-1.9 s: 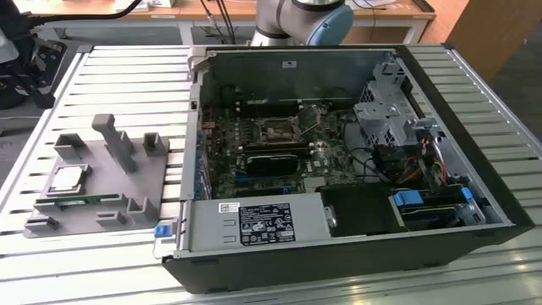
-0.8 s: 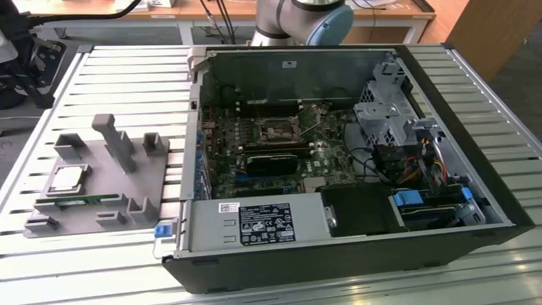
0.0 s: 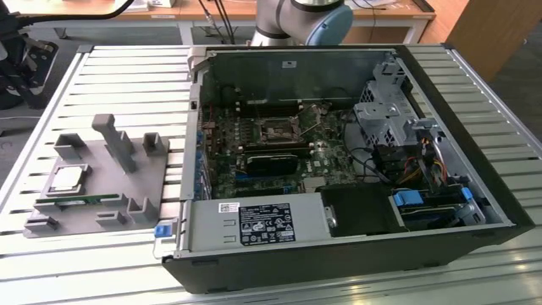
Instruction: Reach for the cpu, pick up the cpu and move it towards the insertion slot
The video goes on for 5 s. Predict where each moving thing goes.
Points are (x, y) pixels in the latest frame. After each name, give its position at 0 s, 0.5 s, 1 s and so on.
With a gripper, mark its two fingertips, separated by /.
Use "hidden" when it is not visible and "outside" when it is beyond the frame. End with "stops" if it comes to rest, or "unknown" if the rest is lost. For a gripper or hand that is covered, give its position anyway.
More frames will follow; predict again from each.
gripper: (43, 105)/(42, 105) (37, 105)/(36, 105) (34, 105)/(33, 105) (33, 106)/(32, 106) (32, 106)/(31, 106) (30, 107)/(30, 107) (31, 109)/(31, 109) (31, 113)/(31, 113) (32, 116)/(32, 116) (38, 120)/(31, 120) (47, 123)/(27, 124)

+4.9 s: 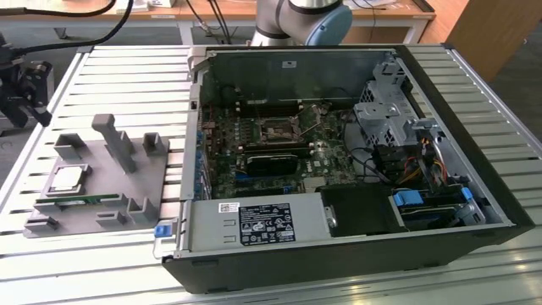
gripper: (46, 123)/(27, 124) (54, 125)/(21, 127) (59, 129)/(15, 132) (62, 134)/(16, 136) (65, 138)/(20, 141) (67, 143)/(23, 145) (70, 146)/(26, 149) (73, 150)/(30, 153) (75, 153)/(33, 156) (78, 156)/(36, 160) (80, 160)/(39, 163)

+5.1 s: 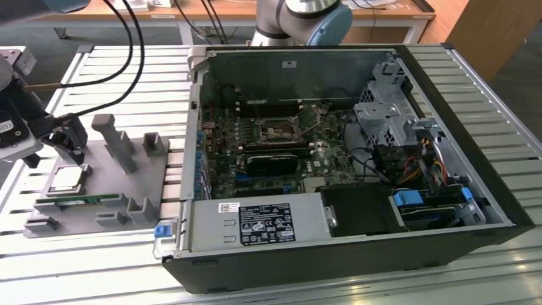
gripper: (80, 160)/(39, 163) (80, 163)/(40, 166) (81, 165)/(41, 168) (83, 167)/(43, 170) (84, 169)/(45, 172) (85, 171)/(46, 174) (85, 173)/(47, 176) (86, 175)/(48, 178) (84, 176)/(51, 179) stops

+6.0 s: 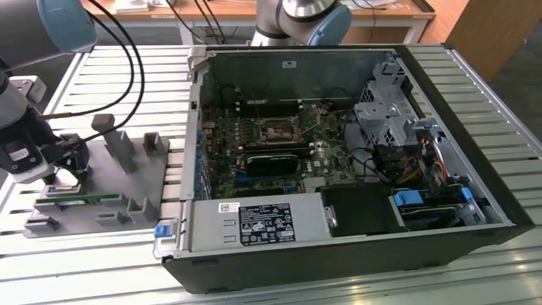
square silver CPU: (67, 178) (65, 177) (64, 176) (63, 174) (61, 173) (58, 171) (57, 170) (55, 168) (53, 167) stops
gripper: (82, 178)/(54, 180) (82, 178)/(55, 180) (81, 178)/(56, 180) (80, 177)/(55, 179) (77, 174)/(51, 176) (76, 173)/(51, 175) (76, 172)/(50, 174) (74, 170)/(47, 172) (72, 168)/(45, 170) stops

